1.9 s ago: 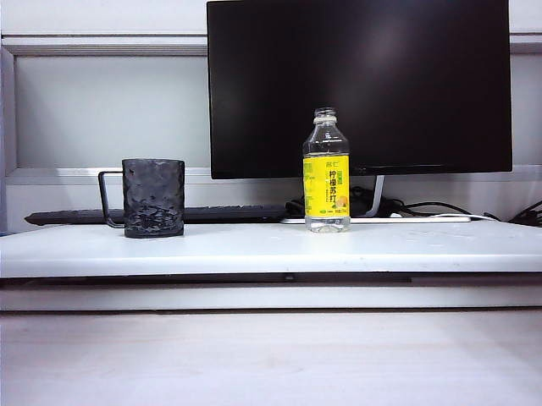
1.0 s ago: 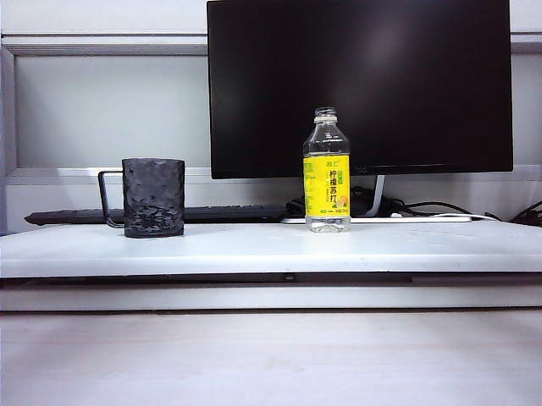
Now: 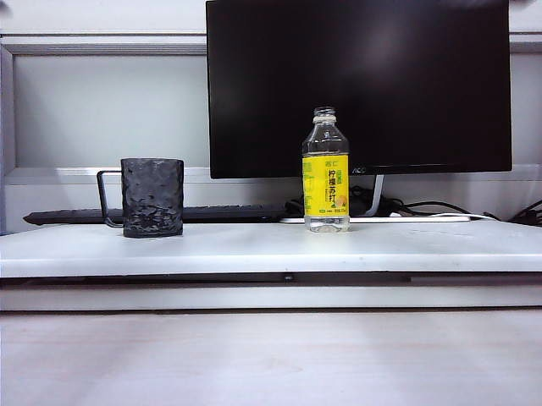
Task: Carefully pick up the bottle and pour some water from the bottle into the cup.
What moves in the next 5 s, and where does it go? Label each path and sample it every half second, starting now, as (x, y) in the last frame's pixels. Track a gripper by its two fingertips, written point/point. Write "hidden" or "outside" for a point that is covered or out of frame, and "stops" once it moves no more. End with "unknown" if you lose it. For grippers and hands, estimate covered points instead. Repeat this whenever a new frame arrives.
clear bottle with yellow label: (326, 172) (326, 172) (326, 172) (326, 172) (326, 172) (329, 172) (319, 146) (284, 110) (269, 98) (260, 115) (239, 132)
robot's left gripper: (8, 10)/outside (63, 130)/(116, 103) (75, 148)/(128, 126) (76, 154)/(129, 133) (74, 154)/(129, 135) (74, 158)/(129, 139) (74, 159)/(128, 139) (80, 157)/(135, 137) (109, 149)/(163, 128) (101, 118)/(157, 99) (100, 122)/(156, 104)
robot's right gripper: outside/(444, 1) (326, 89)/(375, 100) (323, 138)/(371, 141) (316, 164)/(363, 163) (305, 172)/(350, 171) (311, 181)/(342, 180) (318, 173)/(332, 173) (267, 109)/(280, 105) (270, 119)/(281, 112) (257, 138)/(268, 129) (229, 142)/(237, 129)

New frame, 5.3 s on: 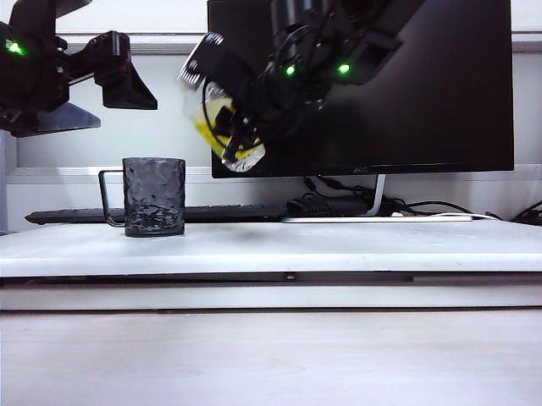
clear bottle with yellow label: (224, 129) (220, 147) (218, 151) (217, 147) (215, 142) (214, 134) (216, 131) stops
robot's left gripper: (100, 123)/(156, 105) (92, 121)/(149, 108) (85, 127)/(143, 119) (88, 97)/(146, 89) (99, 101)/(155, 91) (104, 106)/(158, 95) (104, 109)/(158, 99) (104, 114)/(158, 104) stops
robot's right gripper: (214, 132)/(222, 120) (216, 164)/(221, 150) (217, 163)/(219, 147) (215, 157)/(215, 140) (210, 154)/(209, 137) (207, 145)/(205, 128) stops

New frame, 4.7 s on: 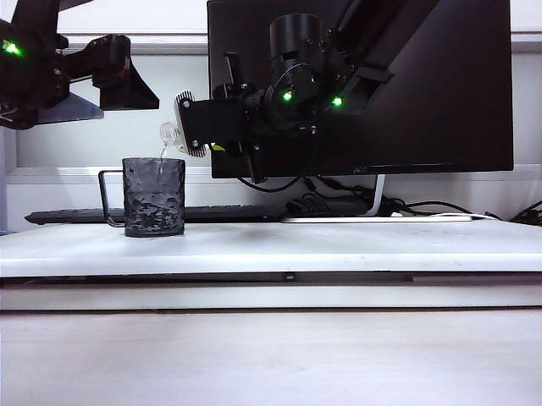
clear bottle with yellow label: (218, 129) (218, 129) (212, 125) (245, 111) (294, 105) (325, 124) (345, 166) (328, 172) stops
robot's left gripper: (103, 114)/(158, 104) (103, 115)/(158, 105) (103, 115)/(158, 105) (100, 101)/(155, 89) (81, 57)/(138, 40) outside outside outside outside outside outside
robot's right gripper: (210, 142)/(206, 125) (210, 142)/(207, 125) (207, 136)/(210, 120) (235, 121)/(249, 114) (284, 113)/(300, 110) (324, 122)/(342, 119) (338, 173)/(356, 170) (322, 187)/(337, 186) (321, 194)/(336, 191) (321, 195)/(335, 191) (310, 215)/(352, 203)

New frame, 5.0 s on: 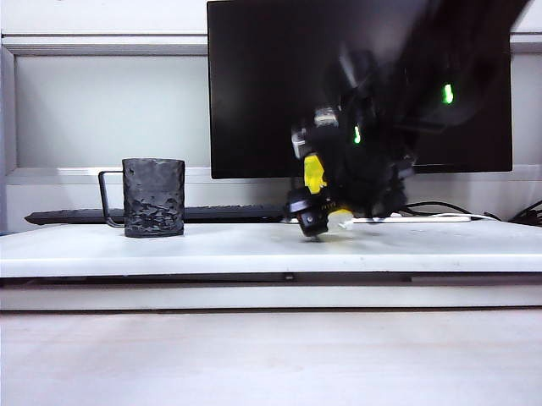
robot's right gripper: (310, 224)/(356, 211) (308, 231)/(363, 213) (317, 99)/(377, 90) outside outside (459, 79)/(534, 87) (507, 149)/(509, 149) (523, 217)/(530, 216) (523, 217)/(530, 215) outside outside

